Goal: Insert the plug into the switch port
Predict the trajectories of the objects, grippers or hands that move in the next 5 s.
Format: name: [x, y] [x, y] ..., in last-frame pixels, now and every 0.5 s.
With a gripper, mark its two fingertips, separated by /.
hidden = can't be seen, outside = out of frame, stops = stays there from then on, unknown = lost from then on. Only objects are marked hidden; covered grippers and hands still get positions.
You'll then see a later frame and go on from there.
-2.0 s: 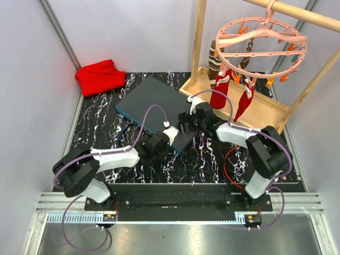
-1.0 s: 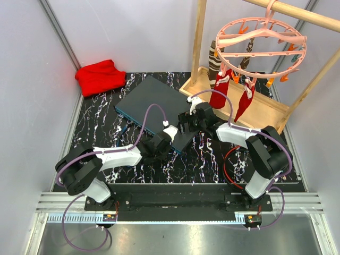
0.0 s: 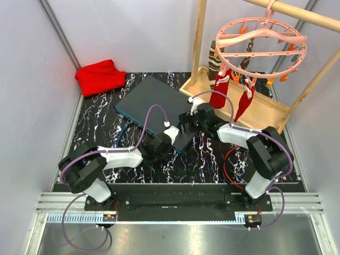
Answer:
robot's left gripper: [167, 149]/[167, 149] [167, 149]/[167, 149] [167, 148]/[167, 148] [167, 148]/[167, 148] [167, 148]/[167, 148] [167, 148]/[167, 148] [167, 147]/[168, 148] [163, 132]/[171, 136] [160, 144]/[167, 147] [163, 151]/[167, 154] [165, 152]/[165, 152]
robot's right gripper: [178, 127]/[192, 122] [192, 113]/[206, 110] [194, 109]/[208, 105] [192, 109]/[206, 105] stops

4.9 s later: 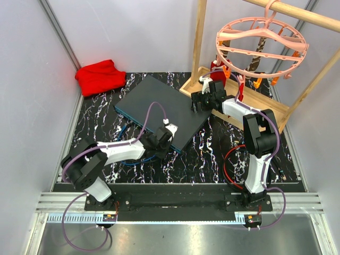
dark grey network switch: [165, 114] [165, 114] [164, 115] [163, 118] [162, 121] stops
red network cable: [239, 163] [239, 163] [239, 163] [239, 163] [239, 163] [239, 163] [238, 162] [225, 161] [198, 156] [182, 150] [175, 151]
robot's left gripper: [165, 153]/[165, 153] [165, 152]/[165, 152] [164, 151]/[166, 152] [154, 142]/[166, 146] [144, 132]/[160, 138] [137, 130]/[153, 138] [135, 130]/[152, 138] [135, 130]/[151, 138] [140, 129]/[156, 131] [153, 131]/[167, 130] [166, 136]/[166, 136]
robot's right gripper: [192, 111]/[205, 107] [191, 111]/[205, 107] [192, 111]/[205, 107] [192, 122]/[205, 119] [199, 141]/[214, 143] [226, 144]/[240, 152] [230, 149]/[230, 150] [215, 138]/[215, 138] [182, 151]/[182, 151] [171, 153]/[171, 153] [169, 156]/[172, 153]

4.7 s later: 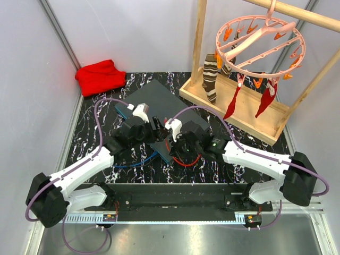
red network cable: [180, 149] [173, 152] [165, 155] [164, 157] [164, 158] [155, 155] [147, 153] [144, 153] [142, 154] stops
robot's left gripper: [158, 134]/[169, 132] [163, 137]/[163, 137] [145, 139]/[145, 139] [143, 142]/[143, 142] [140, 144]/[142, 143] [137, 132]/[150, 134] [164, 143]/[175, 150] [170, 146]/[170, 146] [166, 146]/[166, 146] [165, 144]/[169, 146] [164, 138]/[170, 141]
robot's right gripper: [170, 153]/[170, 153] [169, 157]/[175, 150] [191, 141]/[201, 141] [192, 144]/[198, 146] [194, 145]/[194, 145] [183, 140]/[183, 140] [175, 138]/[175, 138] [172, 134]/[179, 138] [166, 128]/[170, 130] [167, 131]/[167, 131] [169, 135]/[169, 135]

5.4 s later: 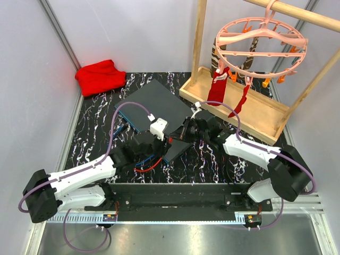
red network cable: [142, 155] [141, 154] [135, 153] [132, 153] [131, 154] [131, 157] [135, 158] [136, 158] [137, 158] stops
robot's left gripper: [165, 141]/[171, 144] [168, 143]/[168, 143] [160, 150]/[160, 150] [151, 151]/[151, 151] [152, 156]/[152, 156] [154, 162]/[154, 162] [159, 160]/[159, 160] [163, 159]/[163, 159] [165, 160]/[165, 160] [167, 162]/[167, 162] [168, 162]/[168, 162]
robot's right gripper: [171, 136]/[171, 136] [170, 135]/[170, 135] [170, 139]/[181, 140] [171, 169]/[178, 165] [171, 168]/[175, 164] [171, 164]/[171, 164] [177, 162]/[177, 162] [180, 161]/[184, 158] [188, 140]/[200, 138] [187, 133]/[199, 133] [188, 132]/[199, 133]

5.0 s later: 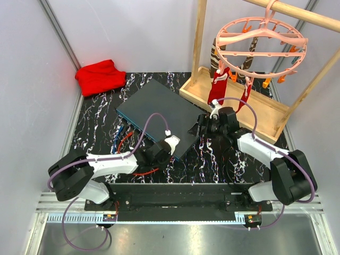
robot's left gripper: [168, 162]/[168, 162] [167, 161]/[167, 161] [167, 160]/[167, 160] [170, 159]/[170, 159] [170, 159]/[170, 159] [170, 159]/[170, 159] [172, 157]/[172, 157] [174, 155]/[174, 155] [174, 155]/[174, 155] [170, 155]/[176, 157] [166, 155]/[176, 161]
robot's right gripper: [188, 132]/[199, 133] [189, 134]/[199, 135] [189, 134]/[199, 135] [189, 136]/[199, 137] [192, 115]/[207, 114] [194, 114]/[207, 112] [194, 114]/[206, 111] [194, 114]/[205, 110] [194, 114]/[205, 109] [194, 117]/[206, 113] [193, 120]/[206, 117]

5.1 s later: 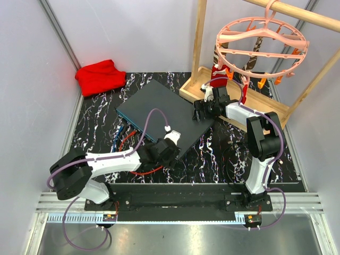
black network cable: [246, 165] [246, 165] [246, 165] [246, 165] [246, 165] [246, 165] [246, 165] [214, 155] [185, 151] [177, 154] [176, 153]
robot's left gripper: [164, 156]/[174, 161] [166, 163]/[169, 164] [167, 164]/[167, 164] [166, 163]/[168, 164] [158, 147]/[172, 155] [129, 126]/[147, 135] [130, 131]/[147, 139] [131, 130]/[148, 138] [116, 126]/[135, 128] [126, 134]/[142, 132] [146, 128]/[158, 127]
robot's right gripper: [193, 120]/[206, 117] [193, 120]/[206, 117] [193, 120]/[206, 117] [193, 120]/[206, 116] [203, 127]/[219, 126] [226, 152]/[234, 155] [230, 156]/[230, 156] [206, 138]/[206, 138] [166, 144]/[166, 144] [167, 155]/[167, 155] [167, 155]/[167, 155]

